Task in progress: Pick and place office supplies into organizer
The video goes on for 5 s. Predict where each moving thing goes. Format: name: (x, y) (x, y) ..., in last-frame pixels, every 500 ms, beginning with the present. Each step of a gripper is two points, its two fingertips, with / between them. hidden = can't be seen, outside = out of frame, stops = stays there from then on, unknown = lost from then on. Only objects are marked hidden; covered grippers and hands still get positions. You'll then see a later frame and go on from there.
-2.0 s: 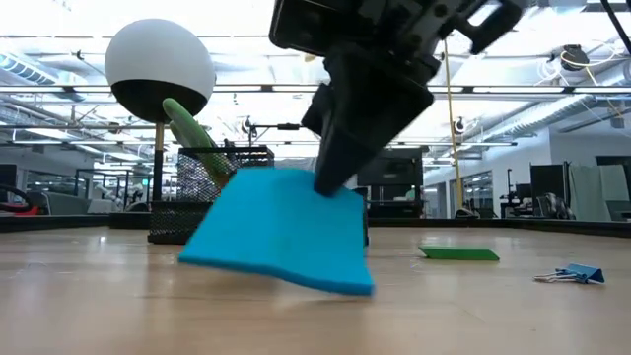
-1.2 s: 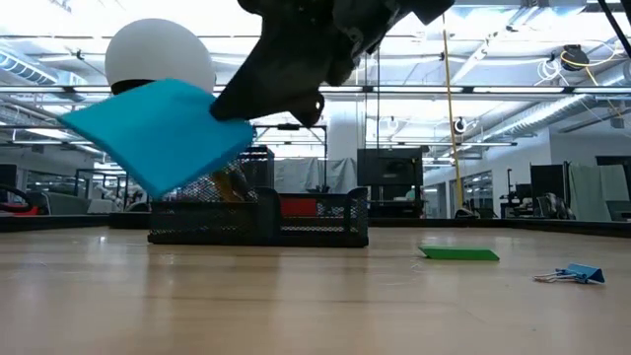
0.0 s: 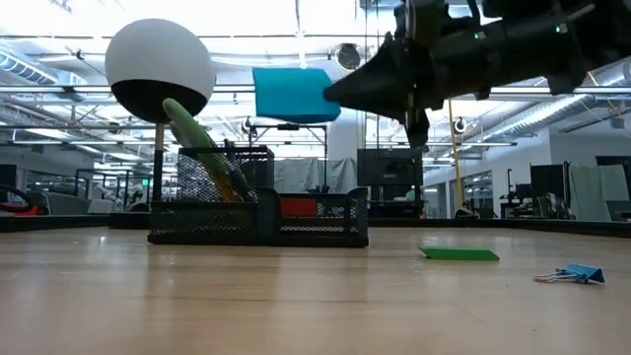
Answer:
blue sticky note pad: (294, 95) (300, 139) (307, 159) (312, 168) (313, 194) (313, 226) (313, 232) stops
robot's right gripper: (326, 95)/(326, 95) (330, 140)/(330, 140) (339, 158)/(339, 158) (344, 165)/(344, 165) (338, 162)/(344, 169) (314, 94)/(316, 109) (339, 102)/(335, 114) (420, 100)/(401, 115) (479, 142)/(451, 155) (501, 225)/(467, 227) (497, 290)/(459, 279)

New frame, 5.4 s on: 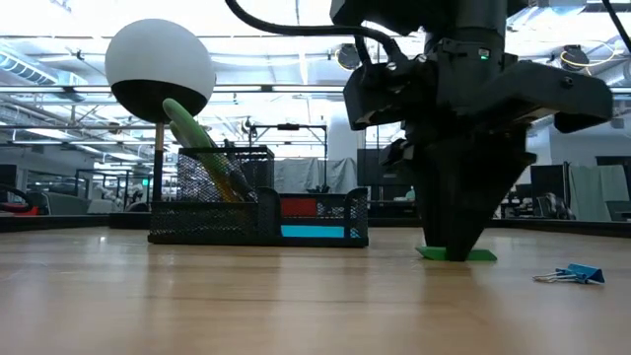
green eraser: (456, 253) (455, 252) (425, 240) (424, 251) (424, 251) (424, 251) (424, 251) (424, 251) (423, 251) (425, 251) (426, 245)
robot's right gripper: (462, 267)/(446, 264) (447, 260)/(444, 260) (417, 198)/(417, 198) (416, 177)/(414, 179) (408, 157)/(393, 173) (443, 157)/(400, 175) (463, 220)/(397, 217) (466, 252)/(391, 235) (466, 250)/(396, 240) (465, 249)/(403, 242) (457, 248)/(407, 242)

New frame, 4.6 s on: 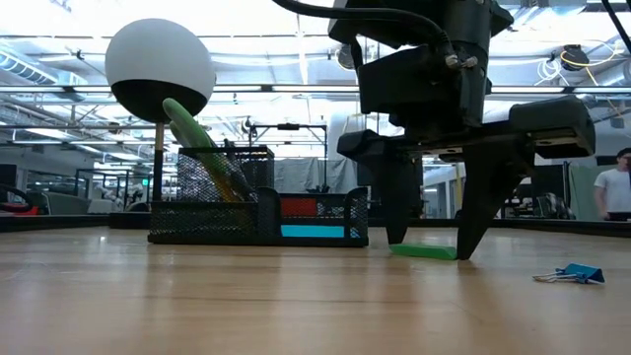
green eraser: (425, 251) (426, 243) (417, 236) (396, 231) (387, 229) (335, 197) (283, 165) (239, 141) (228, 149) (215, 130) (225, 145)
robot's right gripper: (464, 249)/(404, 242) (455, 247)/(409, 242) (445, 247)/(418, 243) (415, 241)/(408, 240) (404, 239)/(397, 238) (344, 214)/(337, 213) (270, 172)/(267, 172) (238, 155)/(237, 154) (228, 159)/(228, 157) (213, 139)/(215, 141) (223, 153)/(226, 154)

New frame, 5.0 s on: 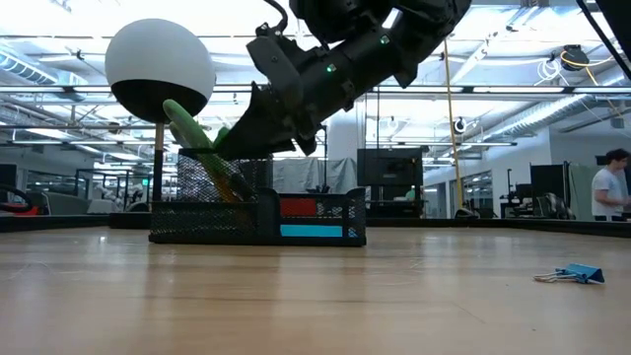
green eraser: (225, 145) (227, 151) (226, 155) (224, 158) (223, 167) (226, 194) (230, 212) (235, 231) stops
robot's right gripper: (223, 153)/(226, 154) (226, 157)/(230, 160) (226, 159)/(236, 167) (223, 157)/(238, 168) (223, 156)/(239, 169) (220, 154)/(241, 170) (220, 154)/(240, 170) (201, 126)/(216, 139) (220, 108)/(226, 121) (286, 57)/(282, 77) (346, 60)/(331, 86)

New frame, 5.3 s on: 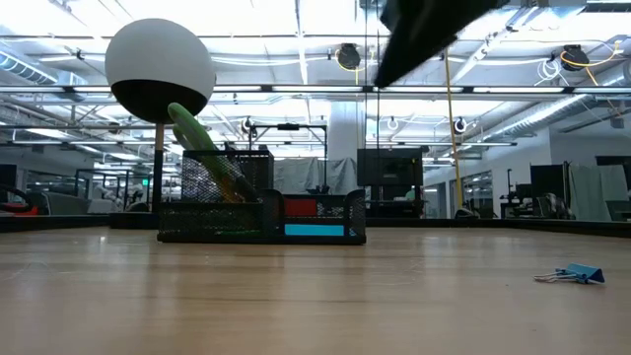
blue binder clip: (575, 274) (575, 274) (575, 274) (575, 274) (575, 274) (576, 275) (578, 276) (578, 276) (505, 261) (383, 219) (257, 160)
robot's right gripper: (412, 42)/(380, 78) (570, 91)/(497, 133) (615, 194)/(528, 203) outside/(549, 259) outside/(562, 276) (629, 291)/(572, 277) (604, 286)/(586, 281) (587, 283)/(573, 280) (528, 249)/(516, 249) (388, 210)/(382, 211) (257, 150)/(255, 152)

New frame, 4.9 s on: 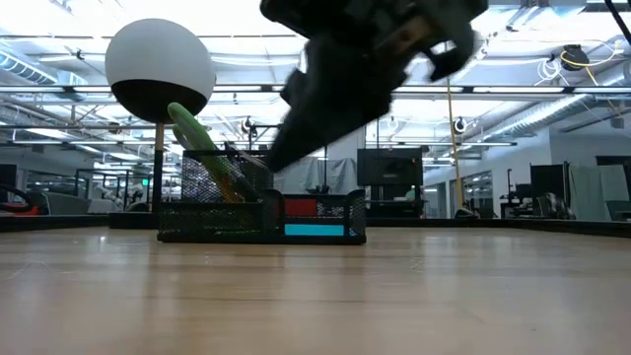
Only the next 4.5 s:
blue binder clip: (264, 163) (228, 150) (230, 157) (241, 173) (238, 186) (238, 187) hidden hidden hidden hidden
robot's right gripper: (278, 162)/(275, 163) (235, 147)/(235, 147) (235, 155)/(235, 155) (246, 171)/(246, 171) (249, 179)/(249, 179) (248, 179)/(249, 179) (246, 178)/(249, 178) (228, 157)/(232, 159) (258, 108)/(258, 114) (312, 30)/(310, 43)

